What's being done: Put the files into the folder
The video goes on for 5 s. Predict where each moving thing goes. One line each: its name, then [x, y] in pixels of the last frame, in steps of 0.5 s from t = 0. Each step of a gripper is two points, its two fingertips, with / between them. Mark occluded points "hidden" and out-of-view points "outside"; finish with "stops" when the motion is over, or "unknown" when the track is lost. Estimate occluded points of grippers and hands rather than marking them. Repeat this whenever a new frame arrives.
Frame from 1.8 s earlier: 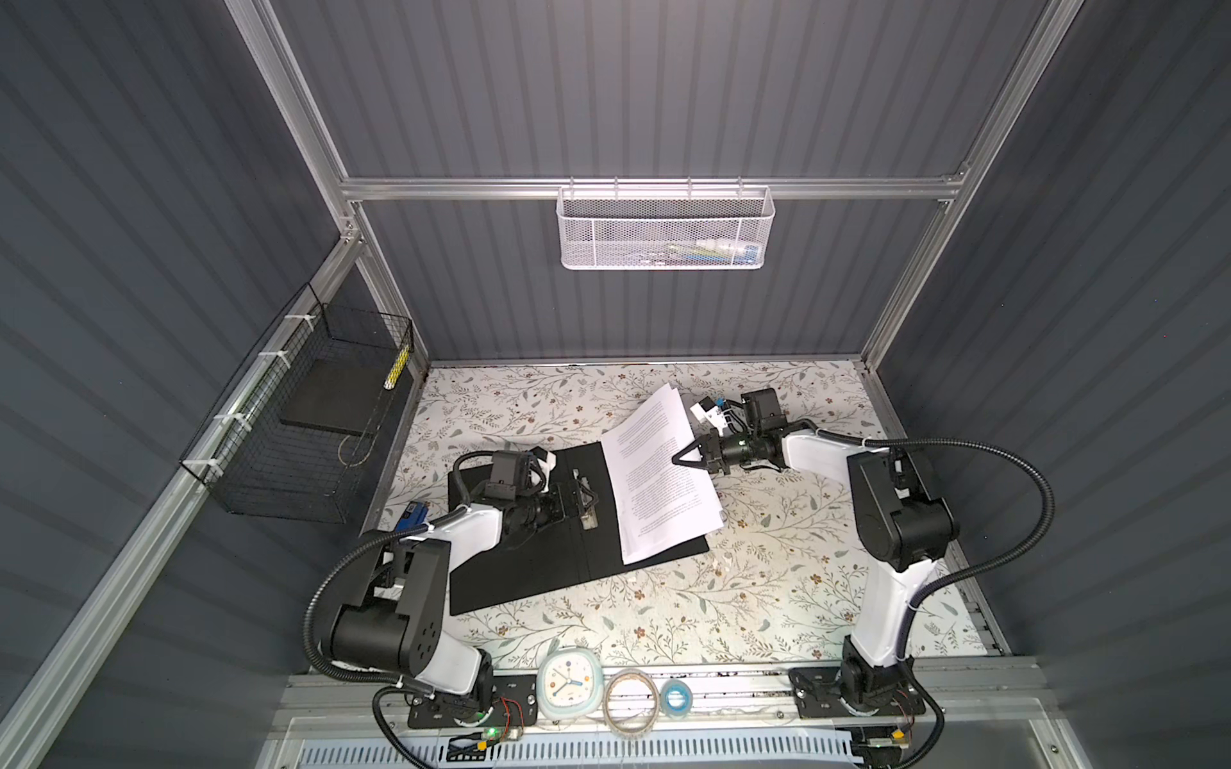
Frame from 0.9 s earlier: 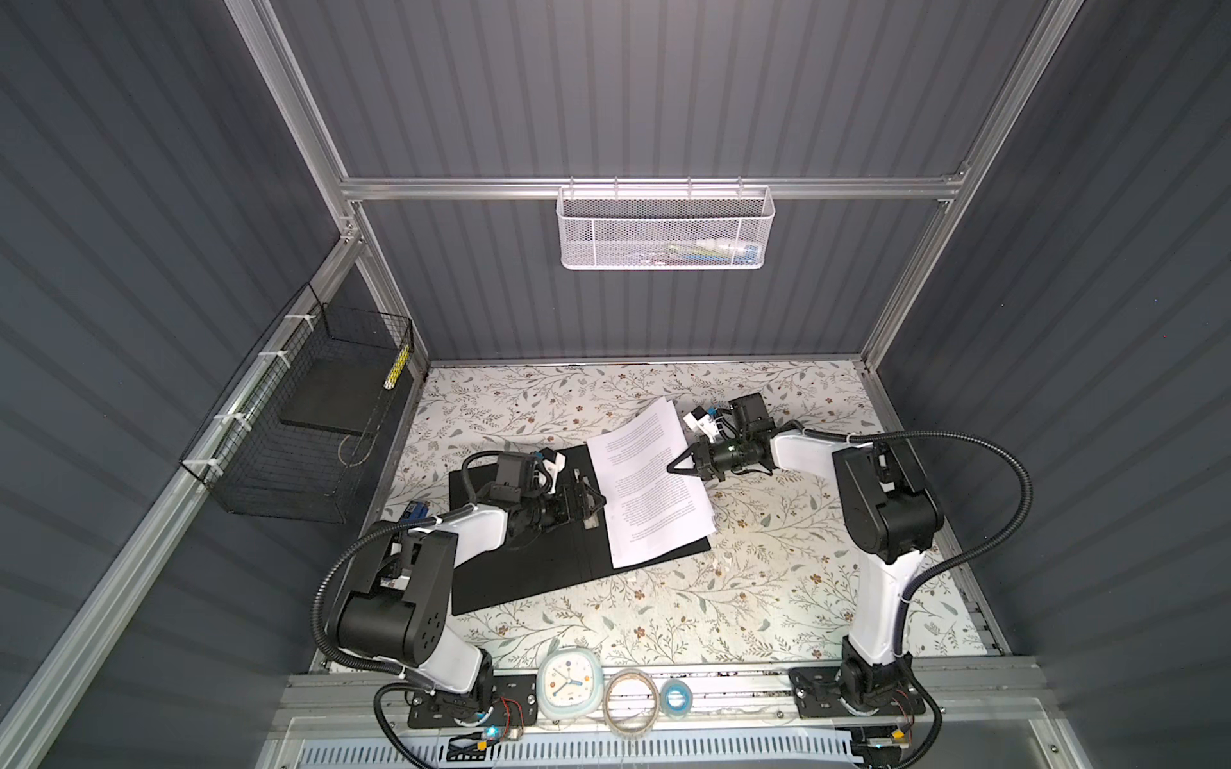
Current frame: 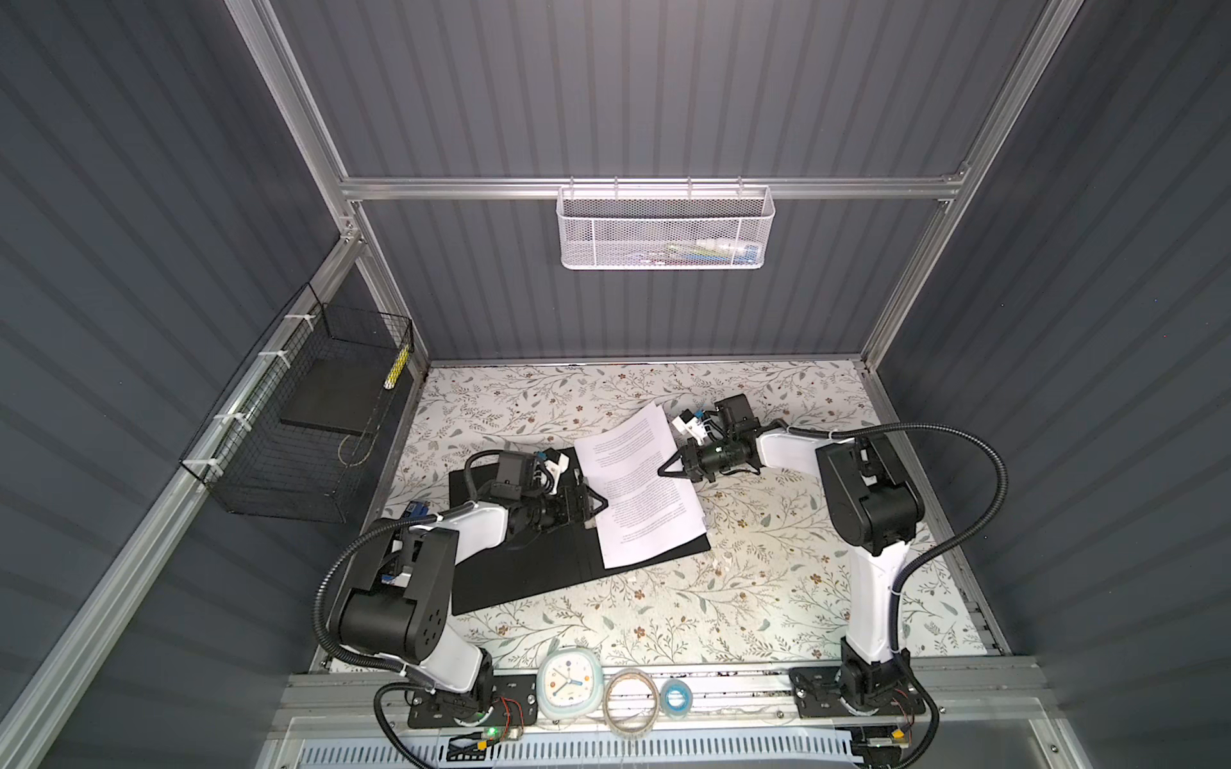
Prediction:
robot's left gripper: [577, 515]/[607, 504] [582, 515]/[612, 505] [585, 513]/[614, 505] [581, 514]/[612, 505] [559, 478]/[597, 469] [562, 473]/[600, 463] [568, 461]/[605, 452] stops
robot's right gripper: [658, 473]/[658, 474] [657, 475]/[657, 475] [656, 475]/[656, 475] [654, 477]/[665, 481] [676, 461]/[701, 465] [665, 446]/[690, 450] [657, 442]/[683, 447] [647, 441]/[673, 446] [646, 438]/[672, 444] [653, 441]/[681, 447] [658, 437]/[688, 443]

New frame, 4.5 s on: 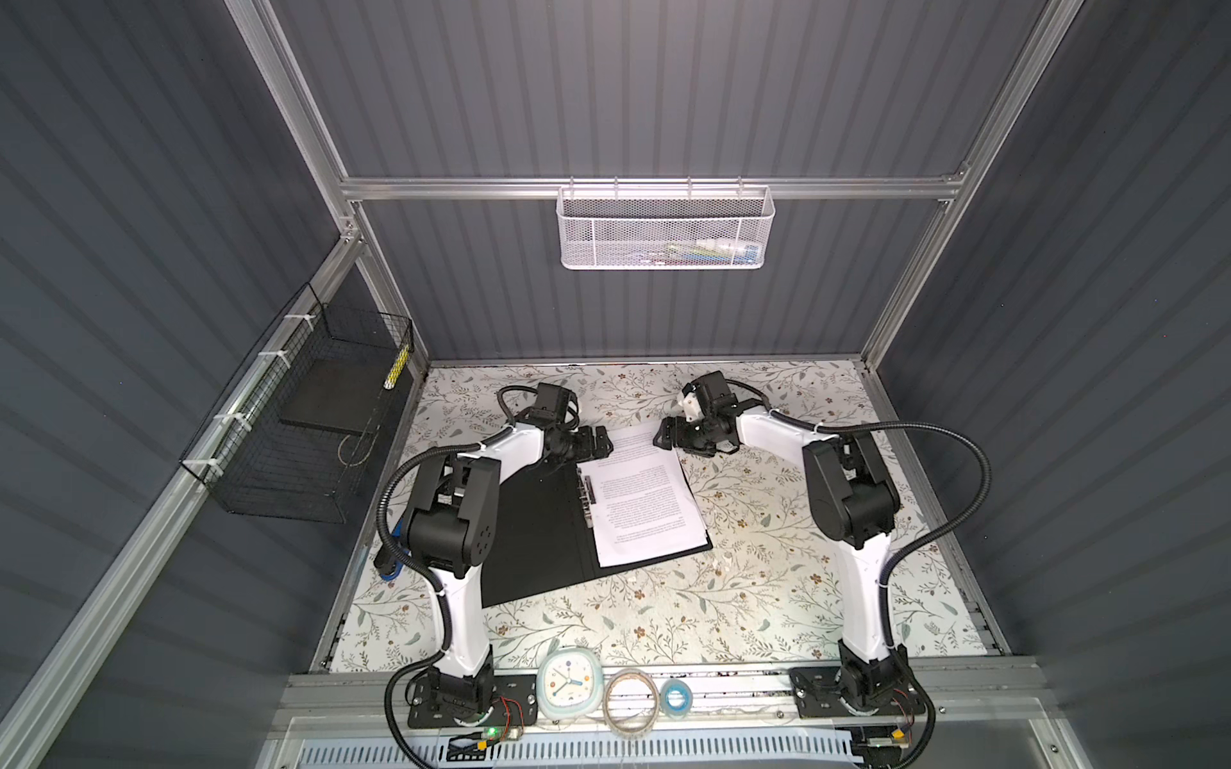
robot's left gripper: [574, 455]/[611, 447] [571, 453]/[608, 445] [573, 450]/[610, 442] [578, 449]/[615, 442] [568, 426]/[607, 421] [590, 408]/[591, 408] [606, 424]/[607, 424] [607, 428]/[608, 429] [606, 432]/[607, 432] [556, 409]/[595, 410] [483, 498]/[530, 483]
robot's right gripper: [653, 441]/[681, 447] [658, 437]/[688, 443] [654, 432]/[683, 438] [646, 436]/[675, 443] [652, 437]/[681, 444] [696, 517]/[704, 517] [697, 573]/[698, 573] [684, 559]/[685, 559] [684, 557]/[685, 556] [686, 558]/[700, 555] [682, 526]/[710, 521]

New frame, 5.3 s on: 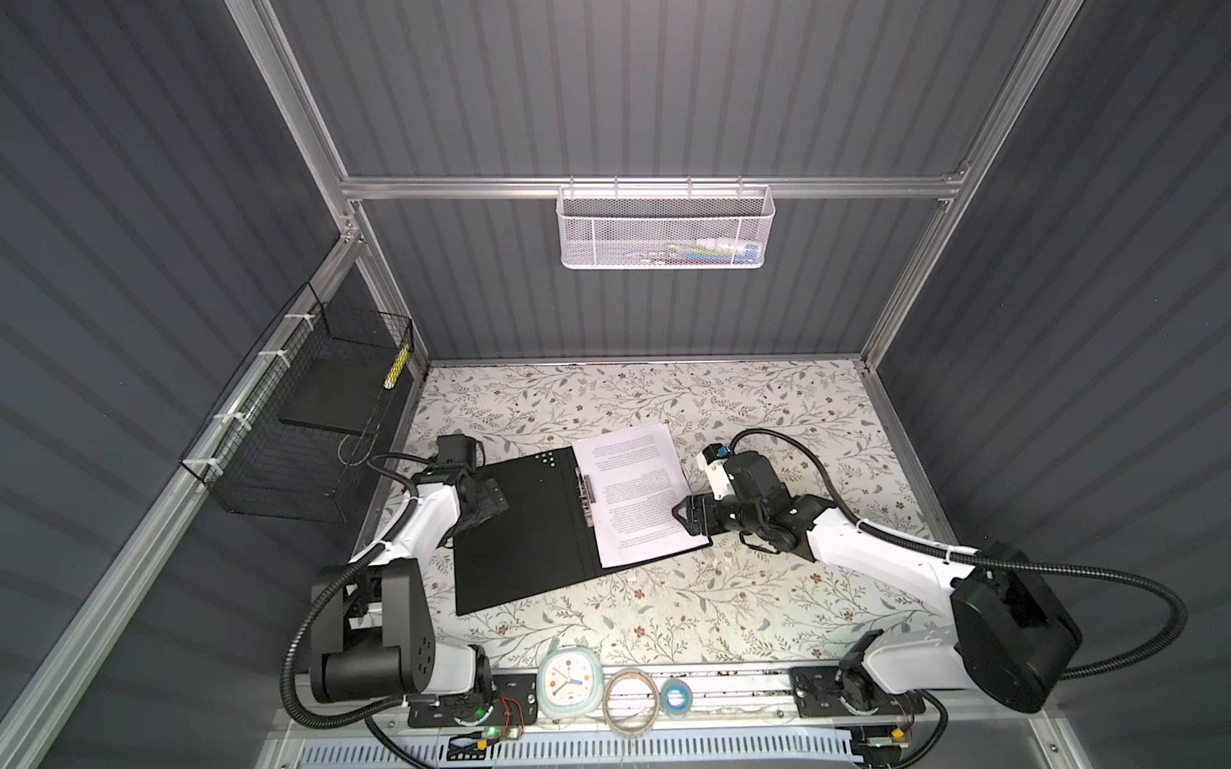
stack of white printed papers: [639, 494] [639, 494] [639, 494] [639, 494] [639, 494] [639, 494] [639, 494] [639, 494] [639, 494] [655, 498] [671, 502]
black folder with metal clip: [577, 515] [577, 515] [577, 515] [577, 515] [577, 515] [577, 515] [577, 515] [577, 515] [577, 515] [591, 514] [604, 513]
robot's left gripper: [449, 531]/[494, 507] [453, 533]/[493, 504] [465, 531]/[504, 504] [490, 523]/[526, 498] [476, 533]/[515, 504] [465, 540]/[506, 513] [481, 526]/[519, 500] [533, 528]/[567, 503] [572, 514]/[605, 494] [587, 499]/[620, 482] [612, 500]/[646, 485]
robot's right gripper: [673, 512]/[701, 507] [671, 516]/[700, 510] [670, 511]/[700, 505] [681, 499]/[710, 493] [656, 476]/[679, 471] [638, 483]/[660, 477] [642, 478]/[664, 472] [677, 482]/[700, 478] [703, 487]/[726, 485] [720, 490]/[744, 487] [726, 492]/[749, 492]

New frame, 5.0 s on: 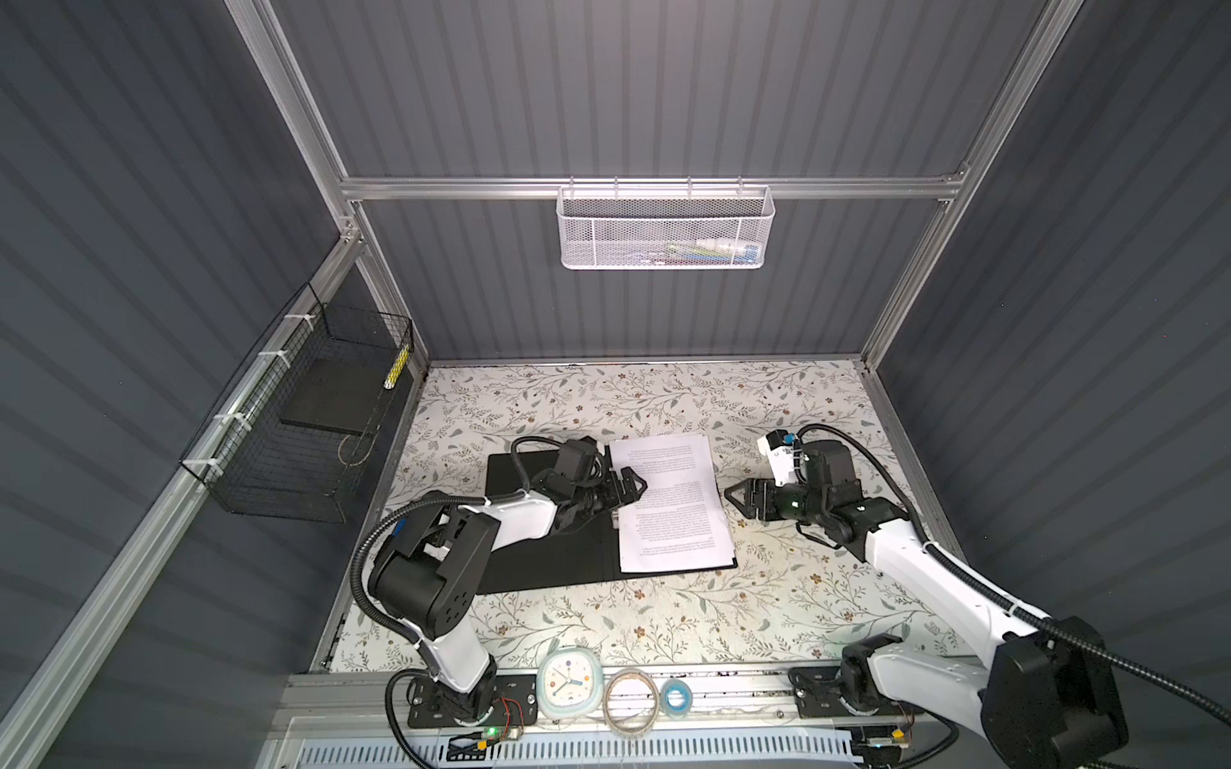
black folder with metal clip: [604, 513] [606, 513] [606, 513] [619, 514] [631, 515] stops
robot's left gripper: [611, 500]/[645, 485] [605, 500]/[642, 485] [610, 517]/[649, 507] [625, 518]/[664, 509] [615, 501]/[657, 491] [511, 505]/[549, 481] [510, 521]/[546, 496] stops
robot's right gripper: [726, 493]/[749, 492] [733, 499]/[759, 502] [723, 508]/[748, 515] [712, 488]/[737, 495] [719, 460]/[745, 464] [637, 460]/[656, 457] [618, 465]/[637, 461] [613, 469]/[632, 464] [611, 475]/[629, 471] stops

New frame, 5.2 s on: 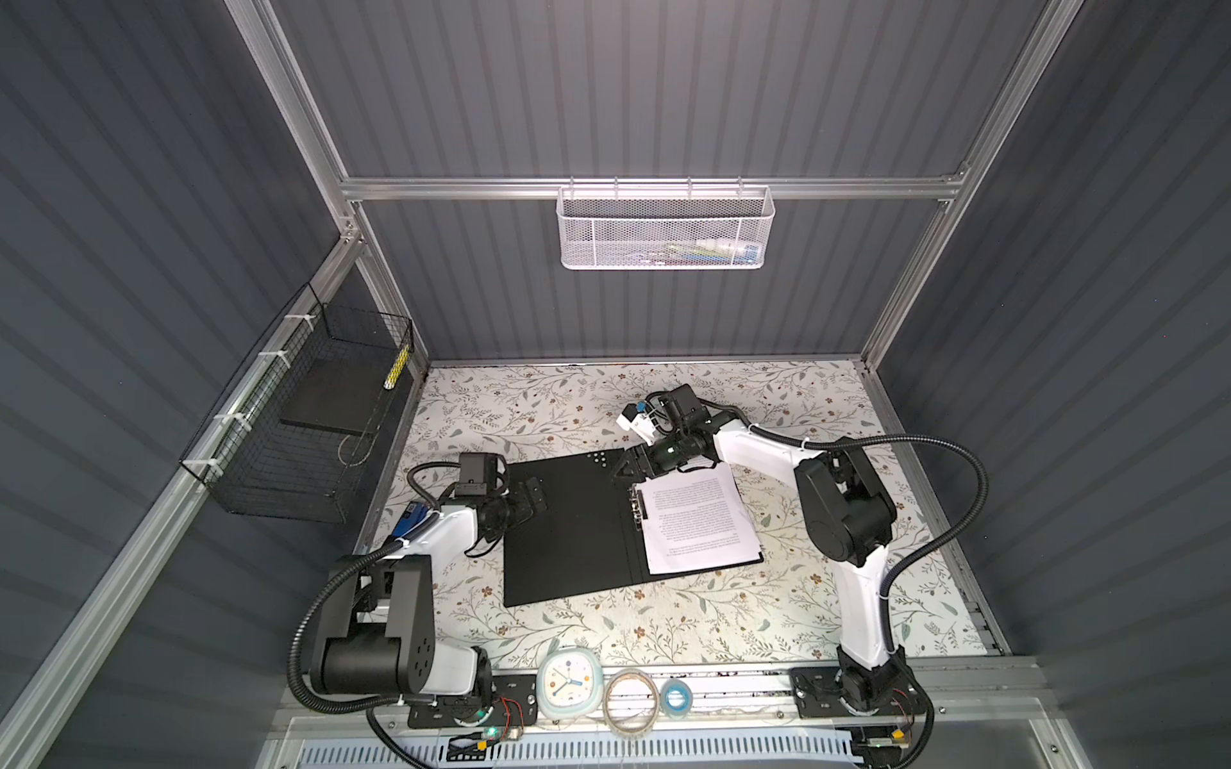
robot's left gripper: [510, 520]/[547, 498] [512, 513]/[549, 491] [539, 486]/[545, 484] [546, 501]/[547, 500] [546, 495]/[547, 495] stops
robot's right gripper: [609, 478]/[623, 475] [624, 473]/[637, 468] [642, 483]/[659, 480] [637, 488]/[657, 484] [632, 483]/[654, 481] [629, 491]/[647, 490] [626, 493]/[640, 492] stops

